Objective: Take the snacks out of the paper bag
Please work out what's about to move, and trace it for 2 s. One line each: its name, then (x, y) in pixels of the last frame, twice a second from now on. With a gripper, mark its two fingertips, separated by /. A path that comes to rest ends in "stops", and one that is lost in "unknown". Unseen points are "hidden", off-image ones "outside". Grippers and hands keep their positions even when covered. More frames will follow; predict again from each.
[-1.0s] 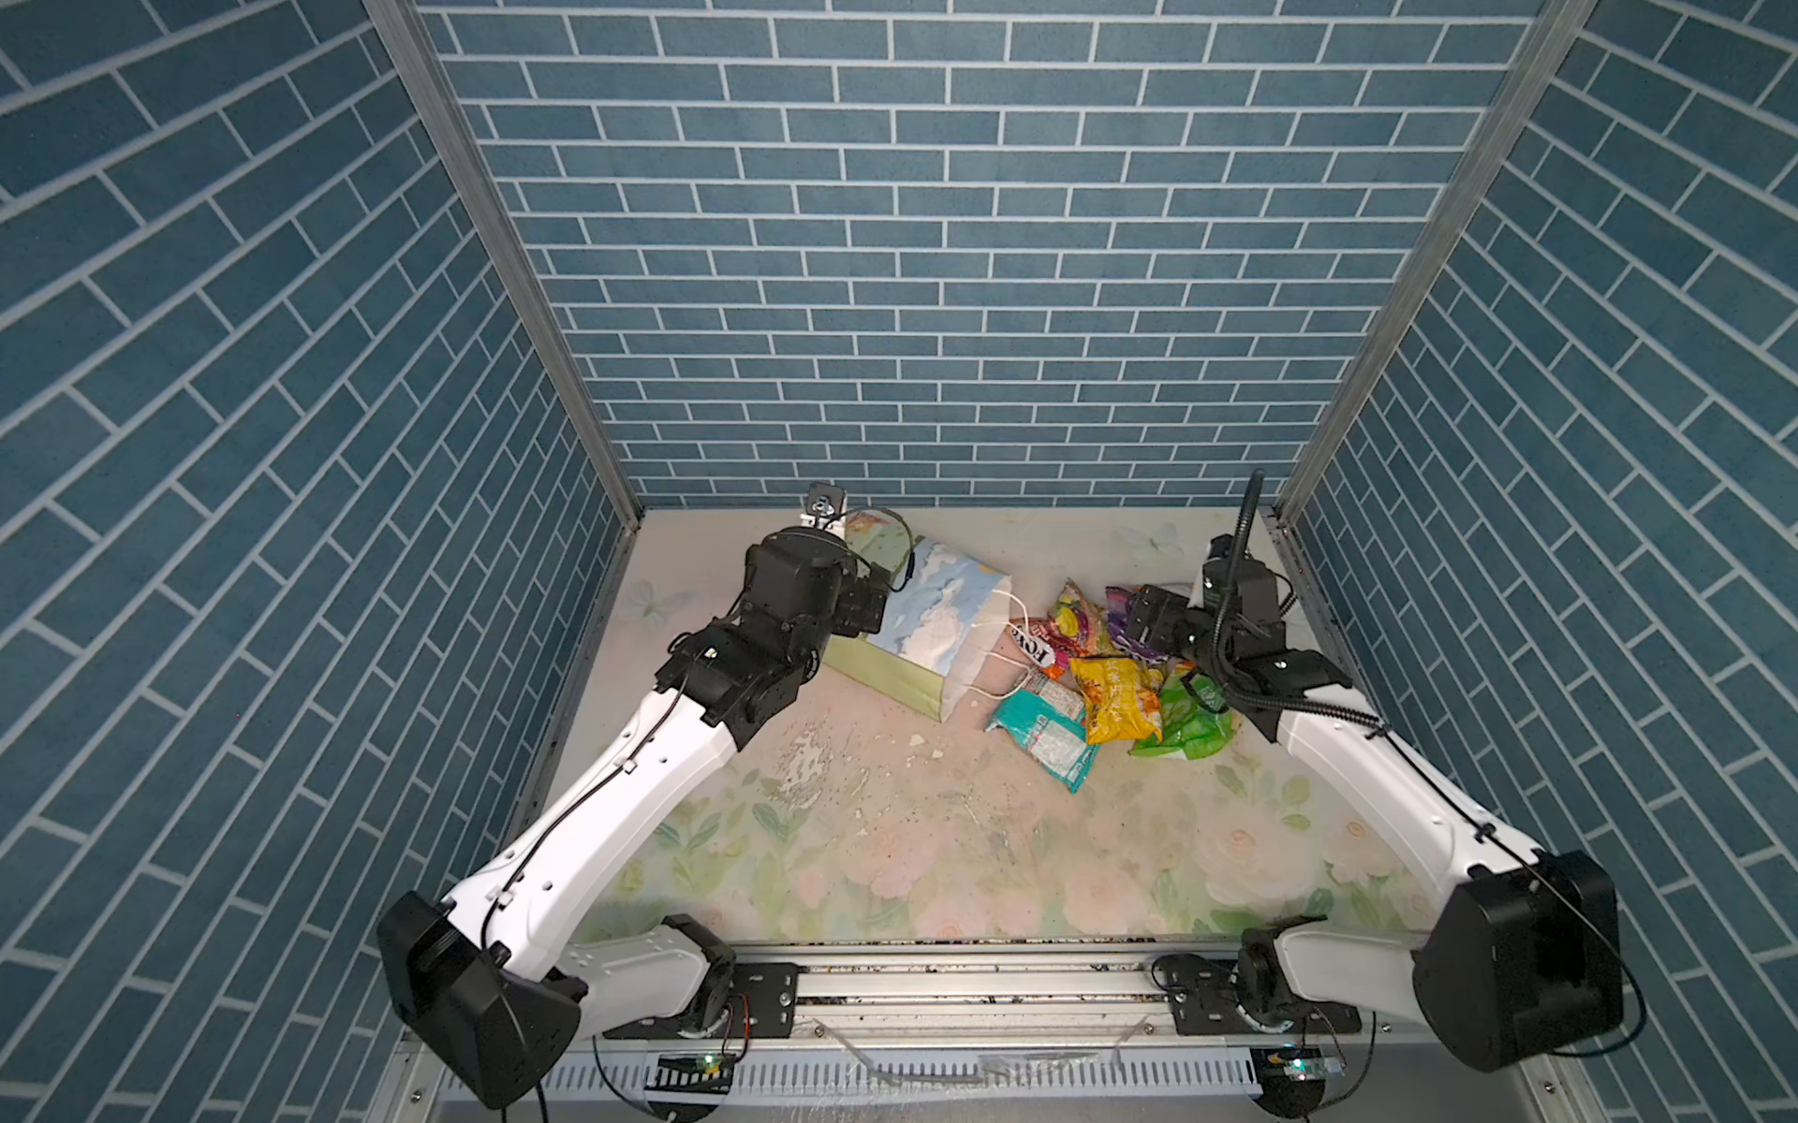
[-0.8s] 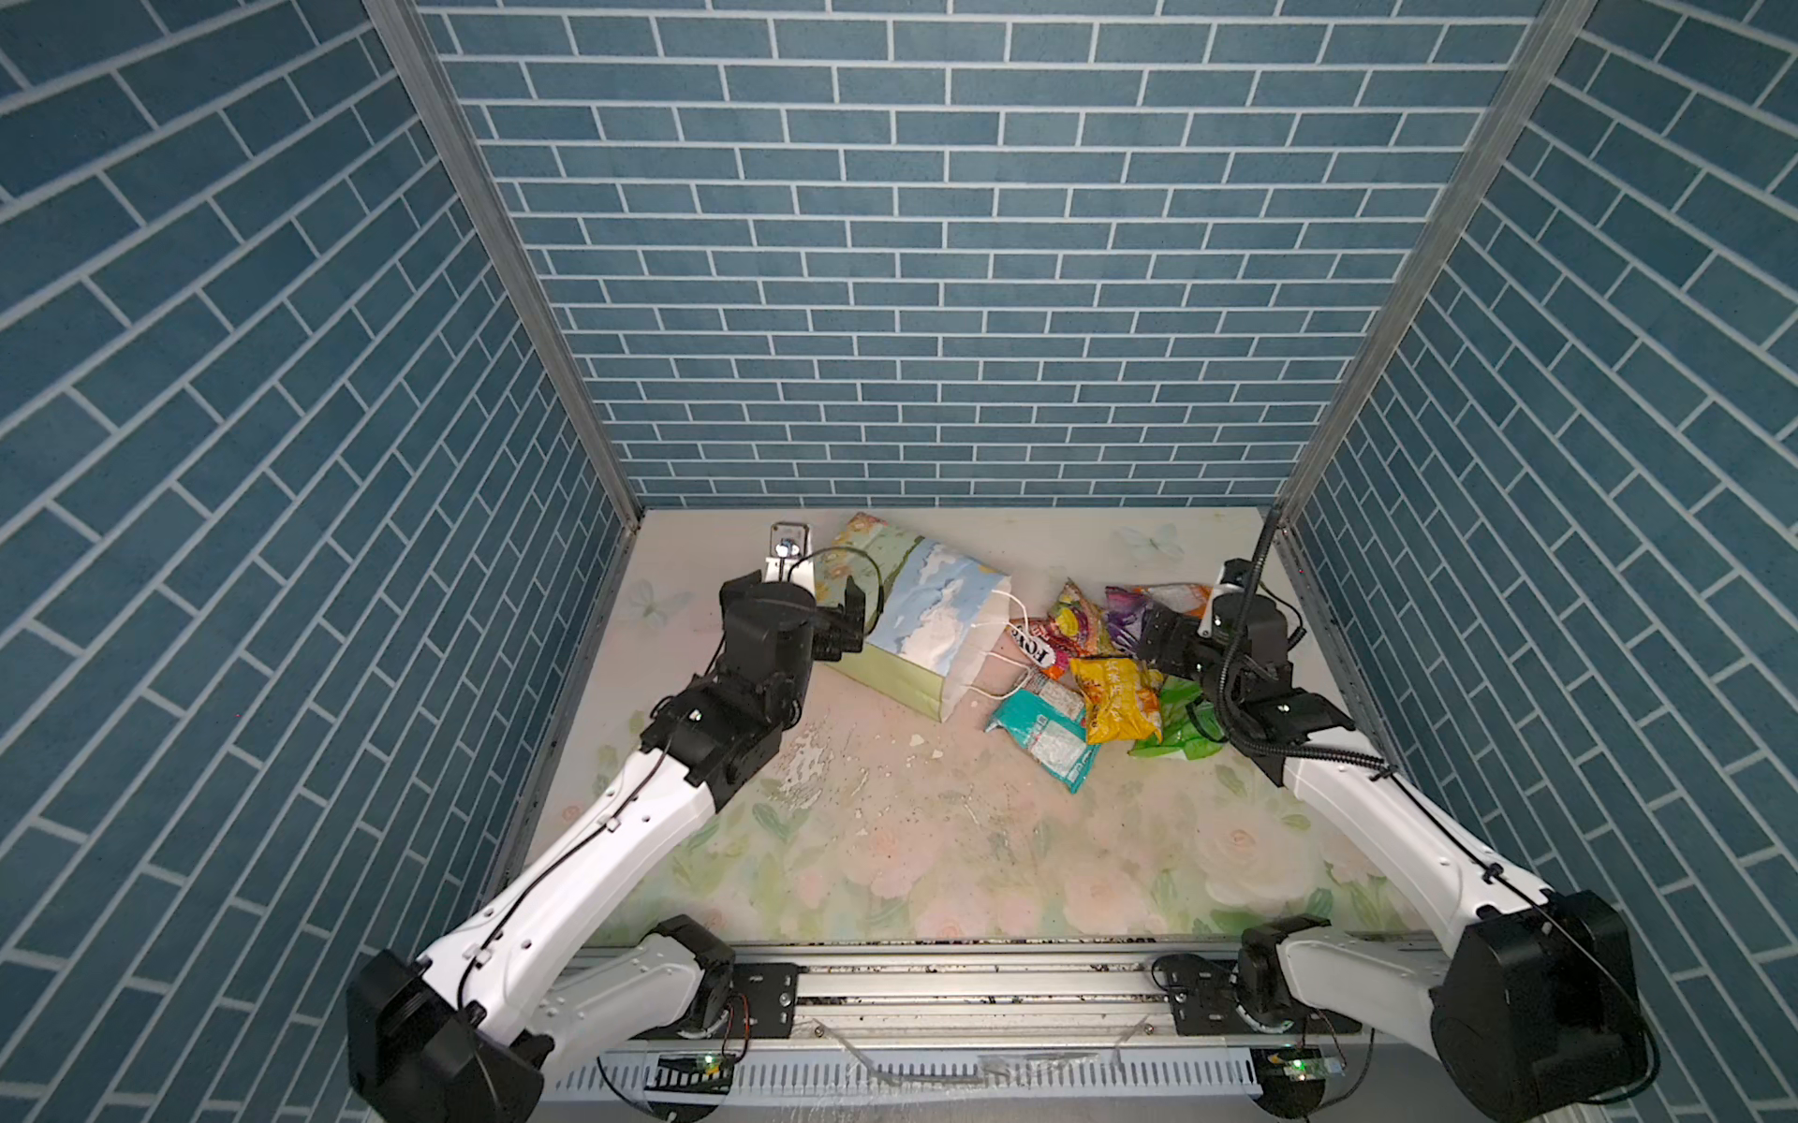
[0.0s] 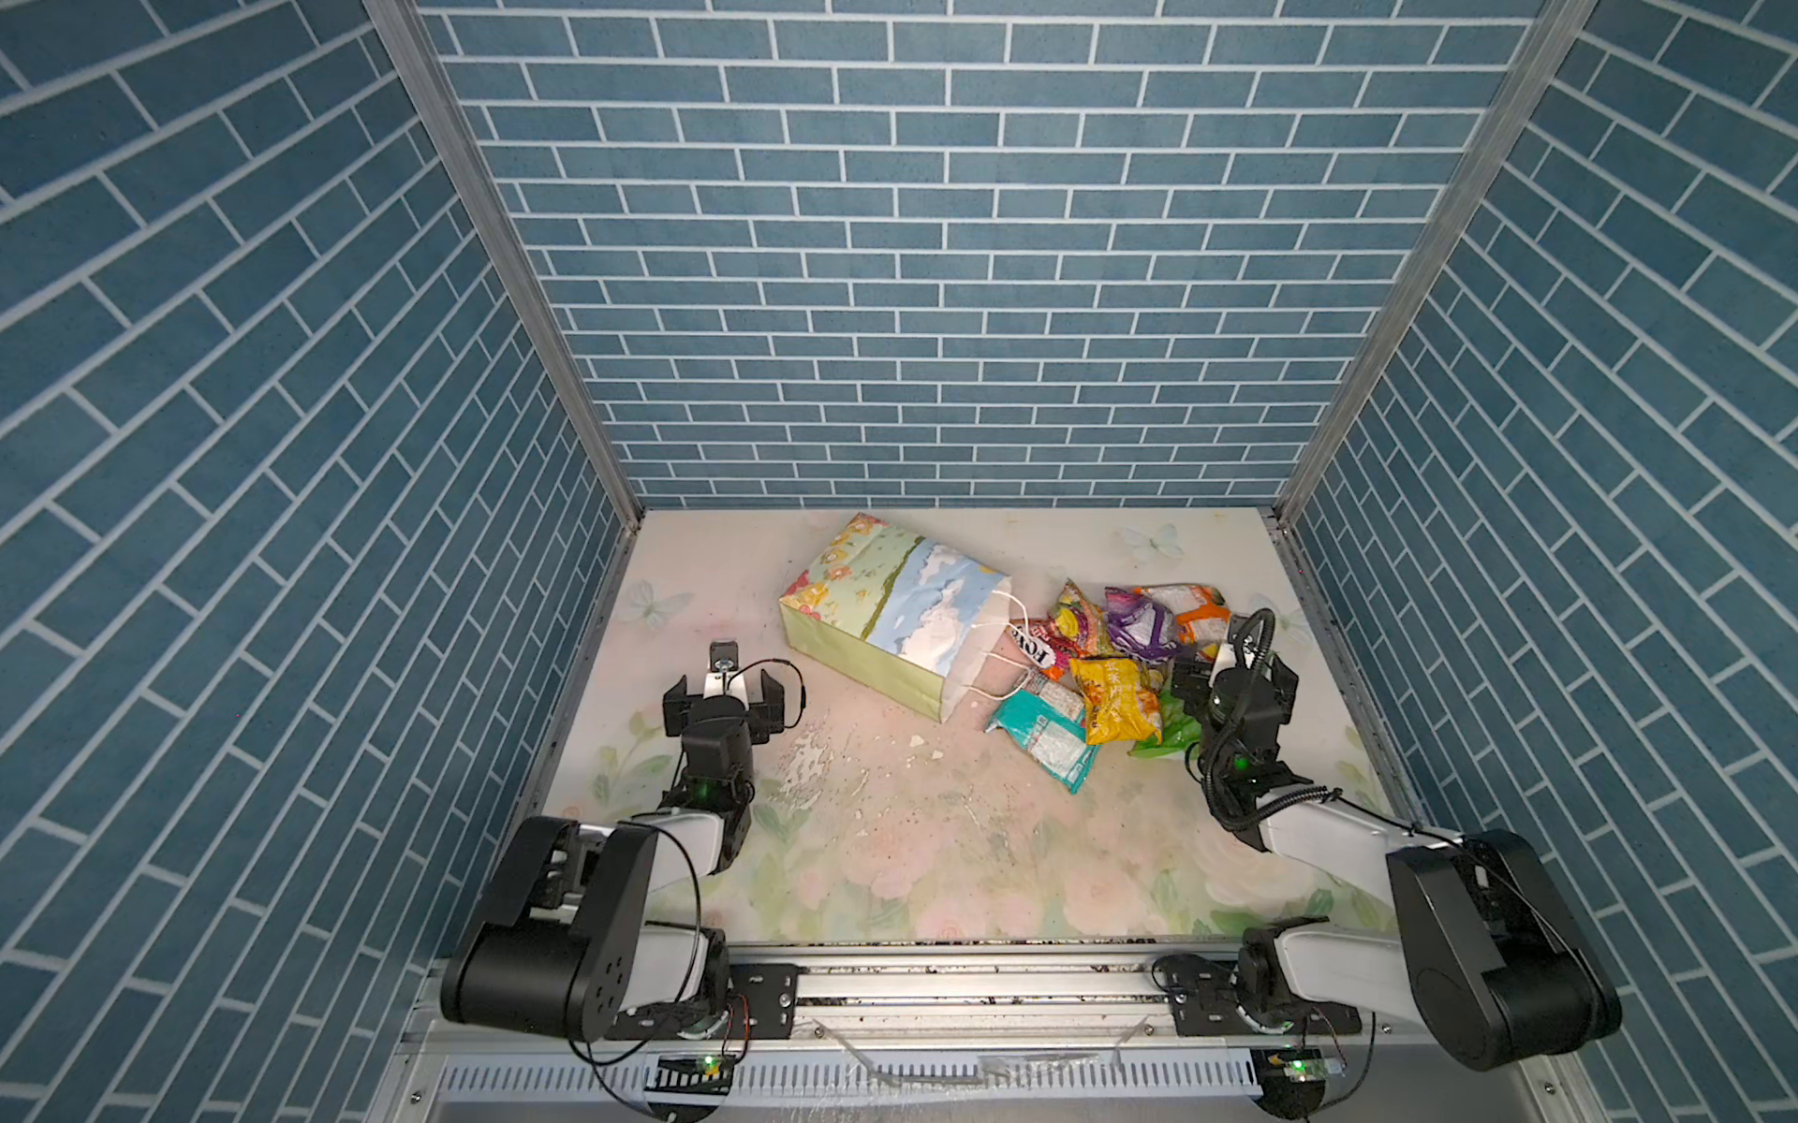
robot's right gripper: (1198, 647)/(1273, 659) (1240, 662)/(1313, 685) (1215, 651)/(1286, 666) stops

